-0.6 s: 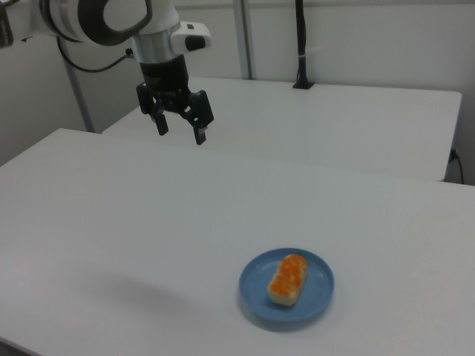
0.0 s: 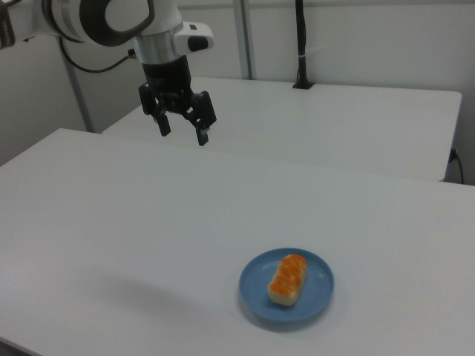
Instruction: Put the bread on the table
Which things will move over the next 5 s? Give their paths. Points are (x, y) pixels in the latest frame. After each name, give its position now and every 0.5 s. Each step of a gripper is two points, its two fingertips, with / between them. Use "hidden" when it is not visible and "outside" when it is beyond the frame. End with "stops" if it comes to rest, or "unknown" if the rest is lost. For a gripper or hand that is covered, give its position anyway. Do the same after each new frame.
orange-topped bread roll: (287, 280) (287, 280) (287, 280) (287, 280) (287, 280) (286, 280) (286, 280) (277, 265) (265, 244) (253, 222) (252, 217)
gripper: (203, 143)/(168, 134) (203, 143)/(168, 135) (200, 147)/(165, 139) (223, 176)/(186, 169) (283, 231)/(247, 220) (305, 263)/(271, 251) (306, 280)/(273, 270) (300, 270)/(284, 266) (288, 217)/(273, 215) (262, 213)/(250, 209) (259, 217)/(242, 211)

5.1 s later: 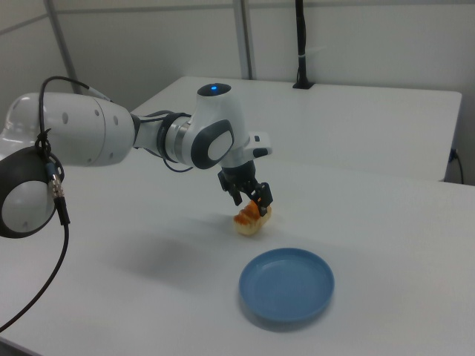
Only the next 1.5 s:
gripper: (262, 215)/(240, 206) (263, 196)/(239, 183) (213, 146)/(186, 134) (194, 139)/(161, 131)

